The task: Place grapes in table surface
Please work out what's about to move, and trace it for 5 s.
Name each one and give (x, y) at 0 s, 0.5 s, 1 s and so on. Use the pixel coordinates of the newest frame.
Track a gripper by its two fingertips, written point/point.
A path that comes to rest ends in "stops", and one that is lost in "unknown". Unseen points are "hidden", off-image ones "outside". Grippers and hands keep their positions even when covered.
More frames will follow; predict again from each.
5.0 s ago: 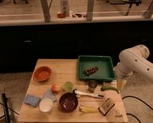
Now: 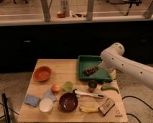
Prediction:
robot's right gripper: (113, 79)/(100, 68) (112, 77)/(99, 67) (111, 76)/(98, 67) (110, 74)/(96, 66) (110, 73)/(96, 66) (110, 72)/(96, 65) (109, 71)/(95, 65) (109, 70)/(95, 65) (109, 71)/(95, 65) (108, 72)/(94, 66) (105, 73)/(92, 67)

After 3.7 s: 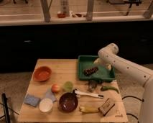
bunch of dark red grapes: (91, 71) (91, 71) (91, 71) (91, 71) (91, 71) (91, 71) (90, 72) (90, 71) (90, 70) (90, 69) (90, 68)
robot's right gripper: (109, 70)/(95, 65) (109, 71)/(95, 65) (107, 72)/(94, 66) (104, 74)/(91, 67) (101, 75)/(90, 67) (100, 76)/(89, 67) (99, 77)/(88, 69) (97, 78)/(88, 71) (94, 76)/(90, 73) (93, 74)/(92, 74) (92, 68)/(91, 67)

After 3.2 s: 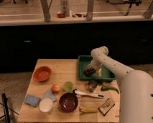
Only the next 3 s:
bunch of dark red grapes: (90, 72) (90, 71) (90, 69) (90, 68) (90, 67) (90, 66) (90, 65)
robot's right gripper: (99, 77)/(88, 69) (96, 77)/(89, 72) (93, 75)/(92, 74) (92, 72)/(92, 71) (91, 67)/(90, 66) stops

